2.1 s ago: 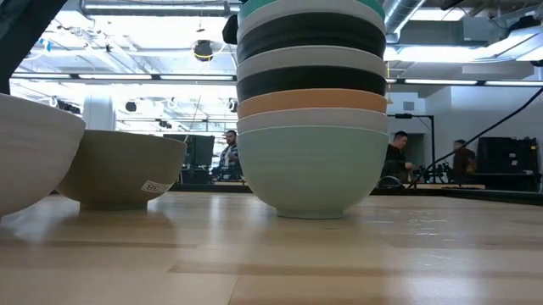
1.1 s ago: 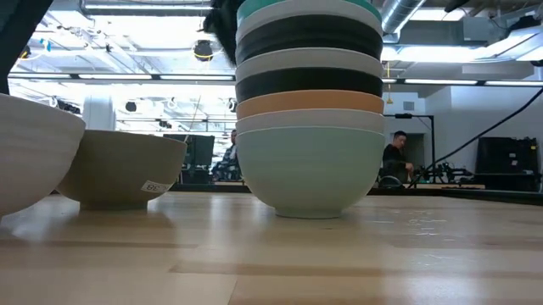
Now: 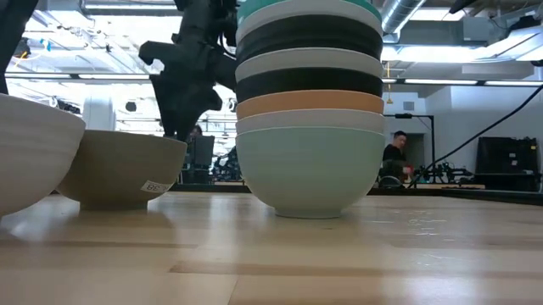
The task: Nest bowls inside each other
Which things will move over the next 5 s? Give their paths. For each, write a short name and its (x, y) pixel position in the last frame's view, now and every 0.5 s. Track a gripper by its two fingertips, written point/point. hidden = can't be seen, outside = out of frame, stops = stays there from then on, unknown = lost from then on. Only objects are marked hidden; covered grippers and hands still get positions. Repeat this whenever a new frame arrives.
olive-brown bowl: (117, 168) (117, 168) (118, 168) (161, 118) (232, 2) hidden hidden hidden hidden hidden hidden
robot's left gripper: (178, 141)/(166, 135) (156, 157)/(141, 149) (149, 166)/(145, 165) (175, 125)/(175, 125) outside (290, 12)/(290, 12) (276, 34)/(276, 33) (270, 29)/(272, 25) (269, 24)/(272, 17) (268, 24)/(271, 16) (266, 27)/(274, 3)
robot's right gripper: outside/(456, 9) outside/(456, 9) outside/(455, 8) outside/(454, 8) outside/(454, 8) outside/(454, 8) (435, 3)/(456, 19) (429, 6)/(450, 24) outside outside/(395, 2) outside/(393, 5)

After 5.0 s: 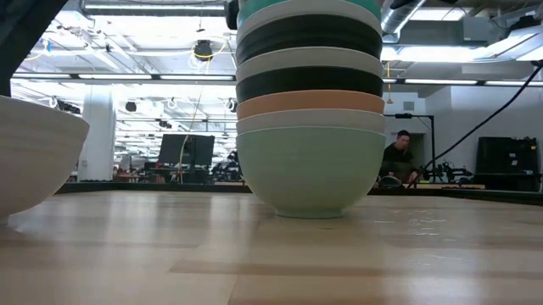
robot's left gripper: (266, 27)/(274, 3) (267, 30)/(270, 21) (281, 30)/(283, 24) (260, 39)/(262, 35) (263, 7)/(263, 5) (167, 12)/(167, 12) outside (23, 113)/(5, 103) (33, 119)/(2, 104) (33, 146)/(5, 135) (20, 161)/(5, 156)
robot's right gripper: outside/(393, 5) outside/(391, 10) outside/(384, 7) outside/(344, 28) outside outside outside outside stops

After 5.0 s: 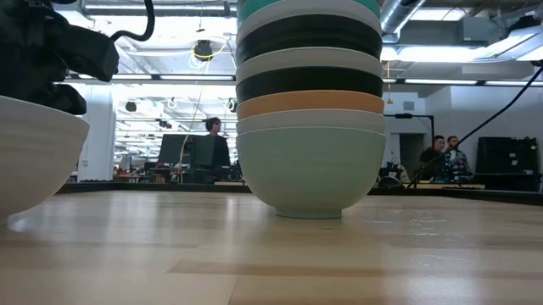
off-white bowl: (19, 155) (31, 147) hidden hidden hidden hidden hidden hidden hidden hidden hidden
robot's left gripper: (20, 161)/(5, 156) (29, 153)/(29, 153) outside outside (271, 34)/(271, 34) (288, 29)/(288, 29) (281, 34)/(283, 31) (271, 46)/(280, 30) (242, 6)/outside (113, 48)/(108, 34) outside
robot's right gripper: outside/(404, 1) outside/(404, 1) outside/(404, 1) outside/(404, 0) outside/(417, 3) outside/(418, 7) outside/(417, 10) (393, 0)/(413, 22) (391, 13)/(412, 31) stops

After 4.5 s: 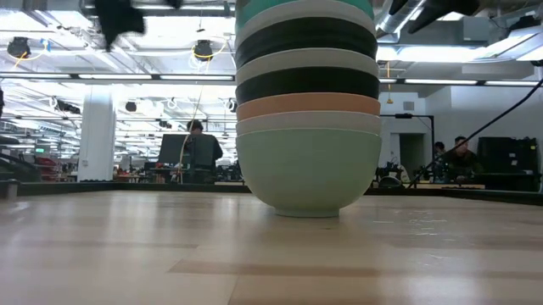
olive-brown bowl: hidden hidden hidden hidden hidden hidden hidden (302, 12) (291, 22) (296, 25) (296, 25)
robot's left gripper: (113, 48)/(108, 34) outside outside outside outside outside outside (277, 35)/(278, 35) (261, 45)/(264, 41) (254, 14)/outside (251, 19)/(259, 7)
robot's right gripper: (392, 11)/(412, 30) (392, 10)/(412, 29) (393, 8)/(412, 28) (392, 8)/(412, 28) (397, 5)/(413, 27) (405, 4)/(419, 26) (405, 1)/(420, 24) (405, 2)/(420, 25) (405, 3)/(420, 25) (409, 6)/(423, 27) (408, 7)/(423, 27)

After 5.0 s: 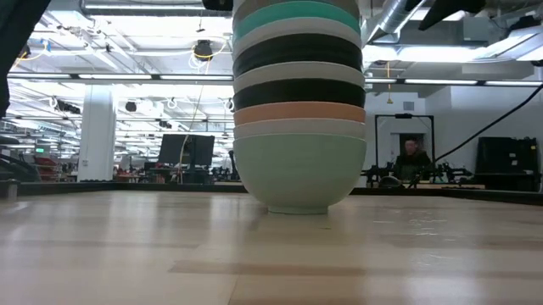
robot's left gripper: (251, 19)/(259, 7) (249, 12)/(252, 9) outside outside outside (155, 19)/(153, 15) (152, 135)/(151, 134) (147, 146)/(146, 145) stops
robot's right gripper: (408, 7)/(423, 27) (409, 8)/(425, 28) outside outside outside (438, 31)/(425, 57) (424, 75)/(418, 88) stops

